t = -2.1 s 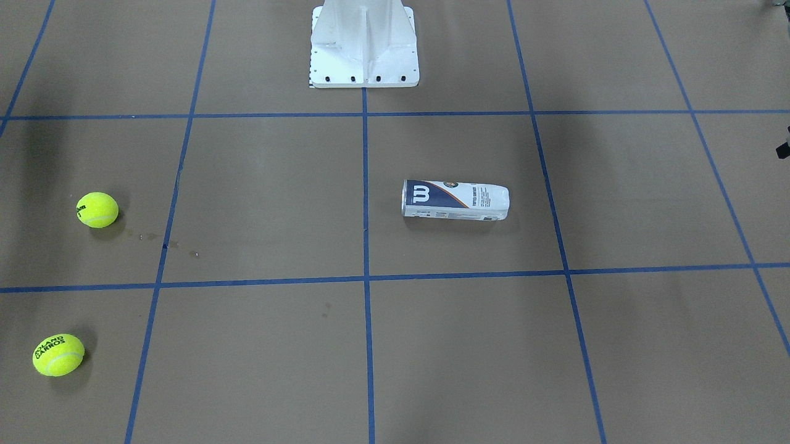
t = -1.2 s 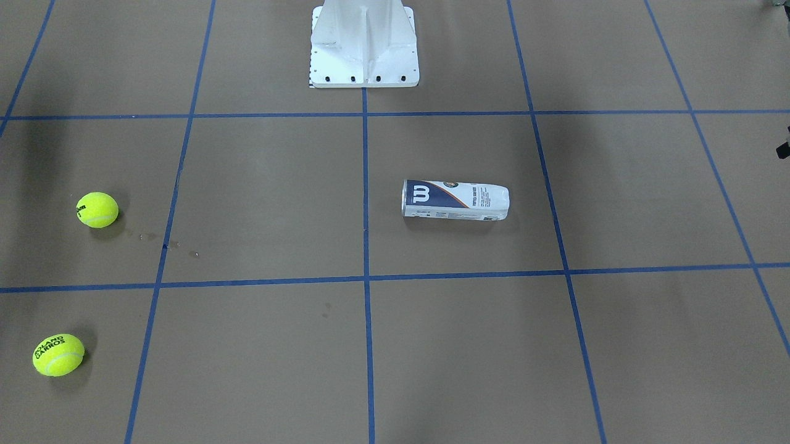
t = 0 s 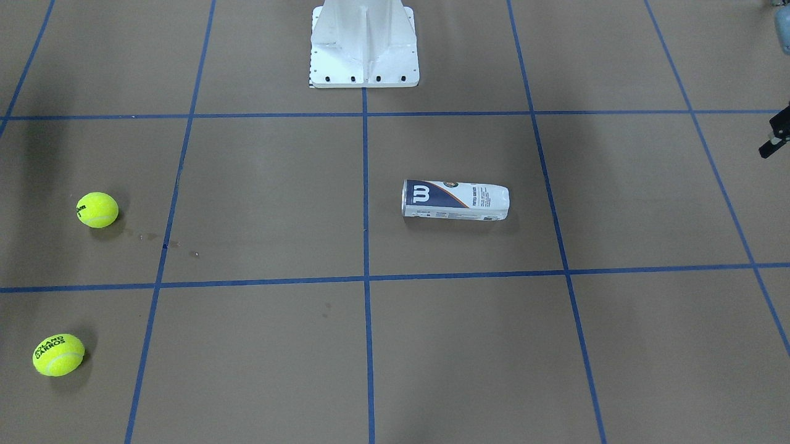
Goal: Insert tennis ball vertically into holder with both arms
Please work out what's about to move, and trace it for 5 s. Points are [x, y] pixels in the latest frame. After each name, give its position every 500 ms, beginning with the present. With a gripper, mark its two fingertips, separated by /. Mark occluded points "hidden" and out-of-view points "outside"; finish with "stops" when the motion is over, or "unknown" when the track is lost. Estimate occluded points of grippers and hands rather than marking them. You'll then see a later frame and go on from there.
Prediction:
robot's left gripper: outside/[765, 155] [748, 186]/[705, 163] [676, 195]/[638, 167] [555, 201]/[527, 167] [502, 193]/[473, 151] [471, 193]/[444, 149] [452, 201]/[430, 159] [437, 204]/[421, 164] [420, 202]/[411, 165] [415, 201]/[410, 165] [405, 196]/[404, 162]

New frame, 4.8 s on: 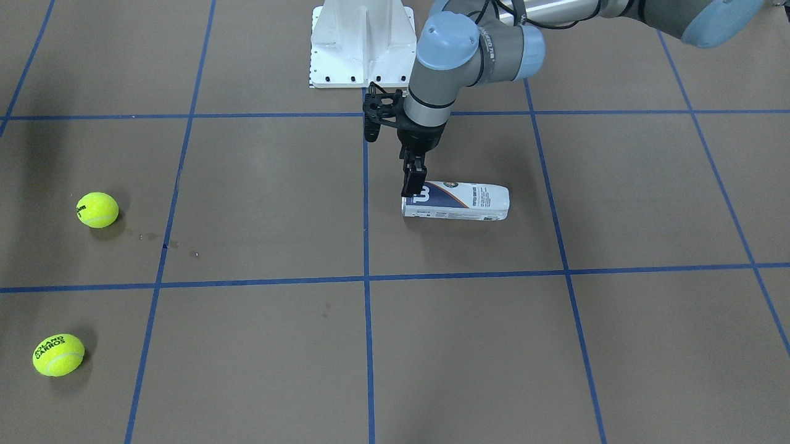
white tennis ball can: [456, 200] [456, 200] [456, 200] [456, 200] [456, 200] [455, 200] [441, 197] [425, 194] [388, 189] [360, 186] [346, 185]
robot's left gripper: [407, 196]/[405, 162] [406, 200]/[406, 167] [405, 209]/[405, 176] [407, 212]/[406, 179] [407, 213]/[406, 180] [405, 213]/[405, 181] [402, 211]/[402, 183] [369, 203]/[369, 175] [333, 189]/[326, 160] [330, 184]/[314, 151] [331, 177]/[309, 140]

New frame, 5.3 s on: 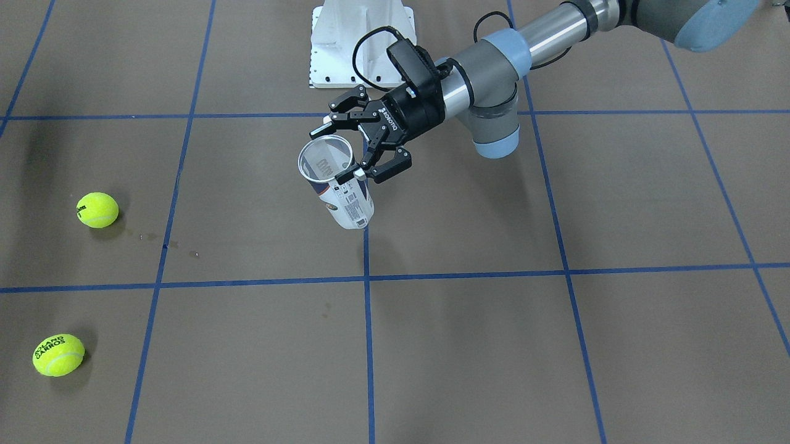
white tennis ball can: [338, 185] [347, 186] [356, 187] stops
robot's left gripper: [335, 179]/[313, 142] [338, 169]/[315, 132] [362, 177]/[339, 142] [374, 182]/[351, 148] [370, 181]/[347, 147] [369, 181]/[345, 144] [371, 180]/[344, 140] stops
robot's right gripper: outside outside outside outside outside outside outside outside [26, 192]/outside [86, 197]/[39, 207] [109, 201]/[63, 210]

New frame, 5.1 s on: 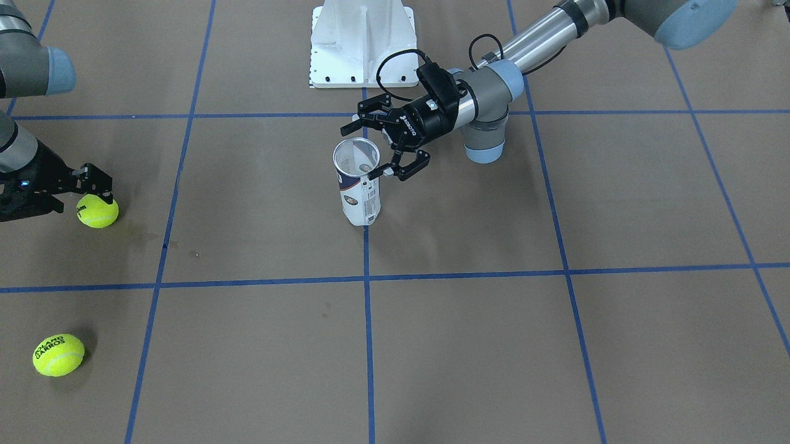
yellow tennis ball: [97, 210] [100, 209] [103, 209] [151, 197] [240, 176] [296, 159] [326, 153] [347, 150] [348, 148] [352, 169] [357, 190]
robot's right gripper: [110, 201]/[64, 210] [115, 203]/[72, 211] [115, 206]/[84, 212] [155, 201]/[122, 207] [251, 173]/[217, 176] [330, 149]/[295, 151] [358, 144]/[323, 147] [364, 143]/[329, 146] [365, 141]/[330, 144] [369, 138]/[334, 141] [375, 136]/[325, 140]

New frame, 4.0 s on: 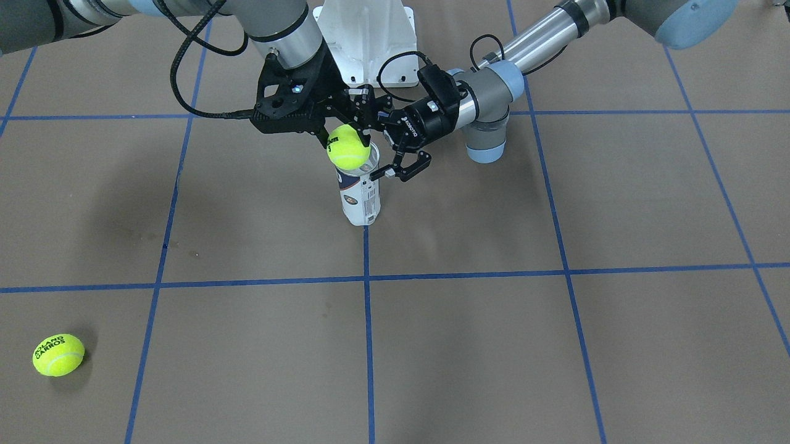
yellow tennis ball: [348, 148] [353, 169] [357, 190] [361, 211] stops
yellow tennis ball with lettering: [58, 355] [58, 355] [58, 355] [58, 355] [58, 355] [58, 355] [58, 355] [58, 355] [66, 348] [76, 339] [96, 309]
robot's right gripper: [365, 141]/[330, 144] [369, 138]/[334, 141] [375, 136]/[325, 140] [341, 147]/[290, 149] [208, 222]/[152, 221] [104, 317]/[48, 310] [76, 355]/[22, 346] [75, 360]/[21, 351] [82, 357]/[30, 349] [80, 356]/[42, 351] [116, 310]/[76, 304]

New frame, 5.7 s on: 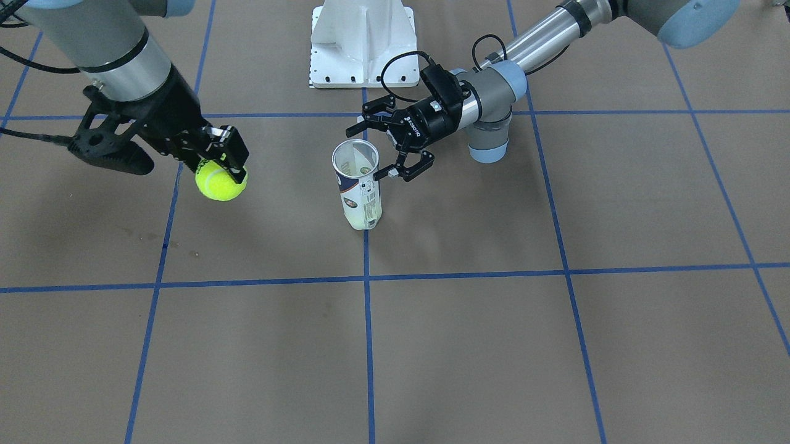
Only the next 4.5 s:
yellow tennis ball with lettering: [221, 178] [296, 141] [333, 137] [345, 150] [353, 167] [360, 184] stops
robot's left gripper: [372, 176]/[347, 137] [377, 178]/[351, 138] [376, 178]/[351, 138] [376, 177]/[351, 138] [376, 177]/[351, 138] [377, 178]/[352, 138] [377, 177]/[352, 138] [391, 166]/[365, 125] [463, 184]/[429, 146] [566, 238]/[518, 209]
robot's right gripper: [236, 180]/[200, 173] [315, 139]/[280, 133] [351, 134]/[316, 129] [375, 145]/[340, 139] [373, 148]/[338, 143] [376, 149]/[335, 142] [371, 144]/[327, 137] [321, 154]/[272, 146] [255, 182]/[204, 174] [149, 219]/[91, 214]

